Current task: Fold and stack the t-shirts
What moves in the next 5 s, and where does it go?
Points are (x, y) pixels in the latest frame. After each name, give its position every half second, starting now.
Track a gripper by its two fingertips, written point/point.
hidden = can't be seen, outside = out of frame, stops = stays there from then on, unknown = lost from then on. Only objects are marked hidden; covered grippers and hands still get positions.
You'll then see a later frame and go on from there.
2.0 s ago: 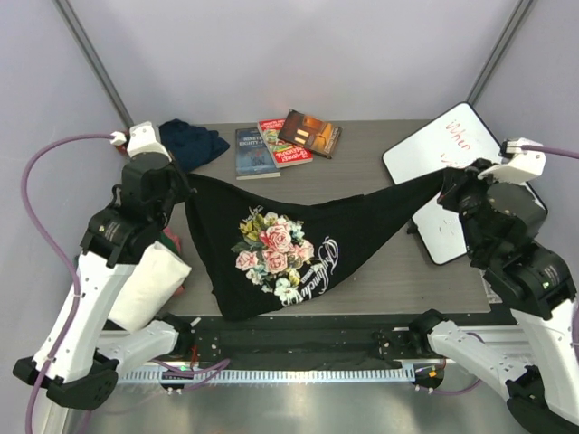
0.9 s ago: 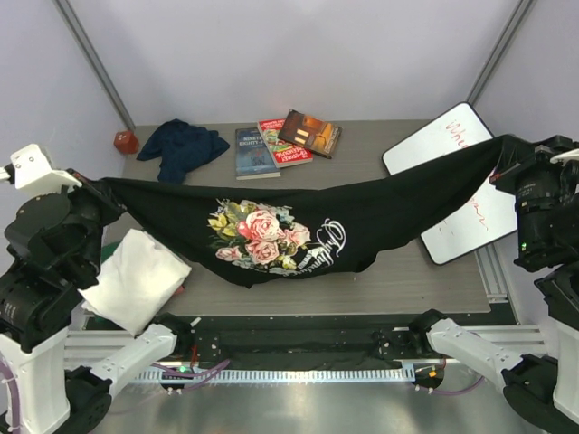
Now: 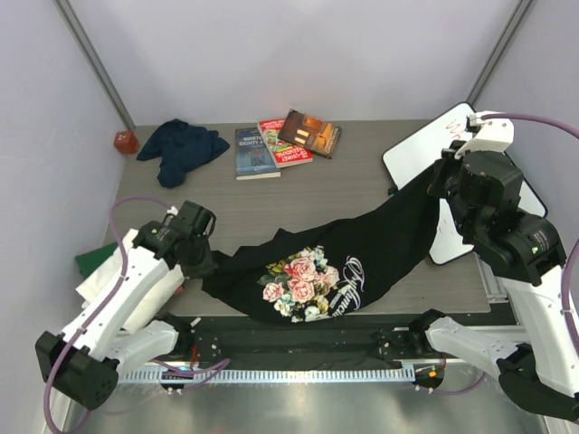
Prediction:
black floral t-shirt: (333, 255) (333, 256) (334, 257) (335, 258) (335, 258) (332, 253) (325, 241) (321, 236) stops
robot's left gripper: (210, 274)/(212, 273) (207, 255)/(221, 250) (218, 247)/(229, 244) (207, 243)/(219, 239) (209, 255)/(219, 251) (214, 253)/(214, 253) (196, 181)/(196, 181) (188, 199)/(188, 199) (195, 230)/(209, 226) (225, 222)/(226, 222) (234, 250)/(234, 250)
robot's right gripper: (439, 162)/(439, 162) (440, 164)/(440, 164) (451, 168)/(451, 168) (451, 168)/(451, 168) (450, 168)/(450, 168) (449, 168)/(449, 168) (442, 172)/(442, 172) (444, 171)/(444, 171) (446, 171)/(446, 171) (444, 172)/(444, 172) (440, 173)/(440, 173)

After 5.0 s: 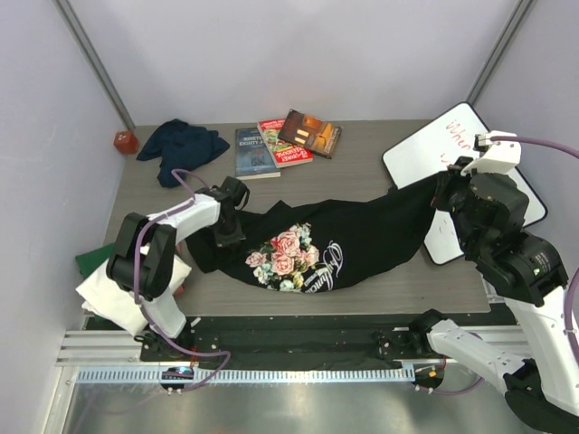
robot's left gripper: (234, 250)/(234, 250) (225, 226)/(238, 222) (221, 218)/(236, 215) (229, 224)/(229, 224) (227, 209)/(227, 209) (214, 213)/(233, 208) (219, 230)/(235, 226) (229, 228)/(229, 228) (227, 212)/(227, 212) (229, 267)/(229, 267) (218, 259)/(231, 256)
robot's right gripper: (441, 172)/(441, 172) (439, 173)/(439, 173) (443, 174)/(443, 174) (443, 174)/(443, 174) (440, 176)/(440, 176) (436, 176)/(436, 176) (435, 176)/(435, 176) (433, 177)/(433, 177) (432, 177)/(432, 177) (427, 178)/(427, 178) (427, 177)/(427, 177)

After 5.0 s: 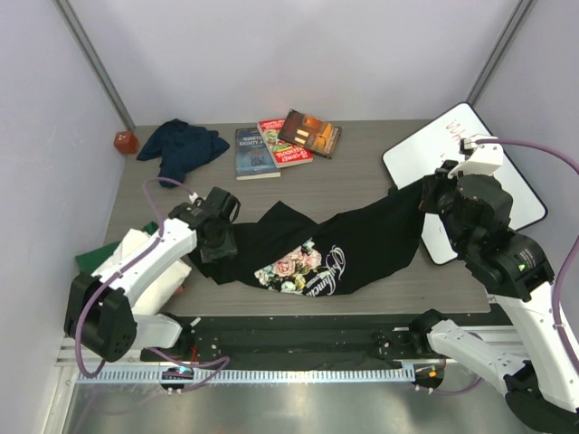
black floral t-shirt: (315, 244) (313, 244) (313, 244) (312, 244) (311, 245) (311, 245) (311, 244) (307, 240) (301, 232) (322, 233) (337, 247)
robot's left gripper: (218, 259)/(231, 255) (223, 245)/(235, 242) (228, 228)/(241, 225) (229, 230)/(242, 227) (226, 231)/(240, 228) (234, 234)/(241, 232) (237, 232)/(237, 232) (205, 187)/(205, 187) (153, 184)/(153, 184) (178, 218)/(178, 218) (220, 269)/(220, 269)
robot's right gripper: (427, 177)/(427, 177) (427, 177)/(427, 177) (429, 179)/(429, 179) (427, 179)/(427, 179) (425, 178)/(425, 178) (425, 178)/(425, 178) (425, 178)/(425, 178) (428, 178)/(428, 178) (447, 177)/(447, 177) (483, 174)/(483, 174) (452, 177)/(452, 177)

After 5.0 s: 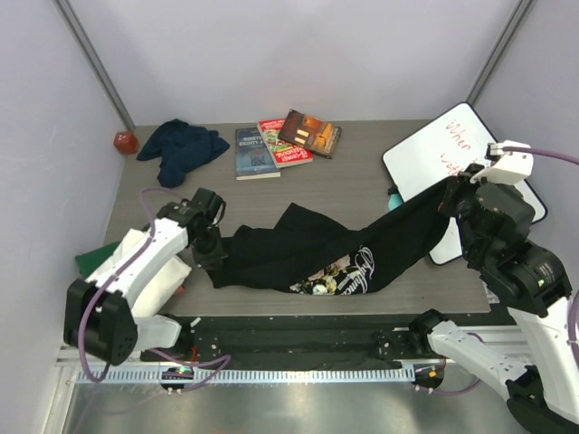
robot's left gripper: (221, 269)/(221, 269) (228, 280)/(228, 280) (216, 279)/(230, 274) (223, 266)/(225, 265) (226, 289)/(226, 289) (229, 295)/(229, 295) (233, 300)/(233, 300) (221, 259)/(229, 256) (219, 283)/(231, 280) (227, 283)/(235, 281) (231, 283)/(231, 283)
robot's right gripper: (452, 177)/(452, 177) (450, 178)/(450, 178) (445, 179)/(445, 179) (445, 180)/(445, 180) (437, 186)/(437, 186) (438, 186)/(438, 186) (437, 185)/(437, 185) (438, 186)/(438, 186) stops

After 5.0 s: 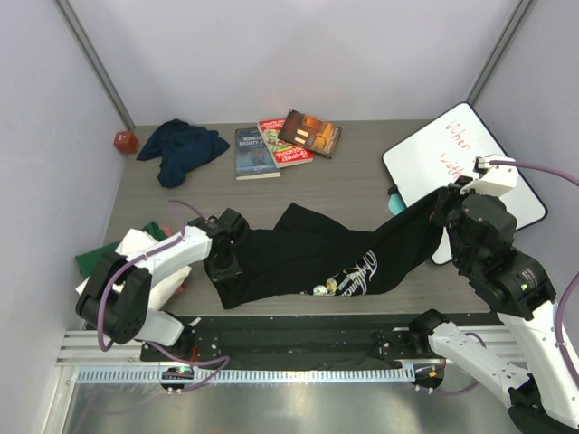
robot's left gripper: (231, 284)/(231, 284) (223, 241)/(223, 241) (223, 263)/(223, 263) (212, 255)/(212, 255) (202, 248)/(202, 248) (201, 250)/(201, 250) (223, 281)/(223, 281) (250, 297)/(250, 297) (246, 288)/(254, 288) (226, 284)/(236, 283) (219, 285)/(229, 283)

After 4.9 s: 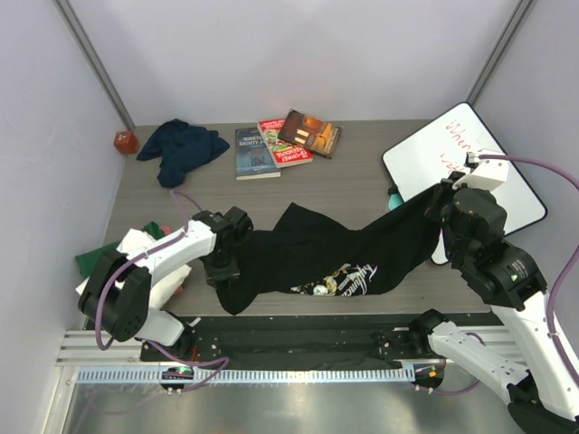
black floral t-shirt: (327, 254) (327, 254) (327, 254) (326, 254) (324, 253) (323, 252) (321, 248) (314, 235) (323, 216) (342, 209) (339, 218)
robot's left gripper: (218, 287)/(229, 285) (219, 283)/(229, 281) (224, 282)/(235, 280) (229, 283)/(234, 282) (227, 277)/(231, 277) (229, 268)/(229, 268) (223, 247)/(223, 247) (172, 187)/(172, 187) (160, 158)/(160, 158) (122, 146)/(122, 146) (110, 160)/(110, 160)
robot's right gripper: (438, 185)/(438, 185) (440, 185)/(440, 185) (440, 185)/(440, 185) (439, 185)/(439, 185) (438, 185)/(438, 185) (439, 185)/(439, 185) (438, 185)/(438, 185) (450, 175)/(450, 175) (517, 144)/(517, 144) (573, 115)/(573, 115) (574, 117)/(574, 117)

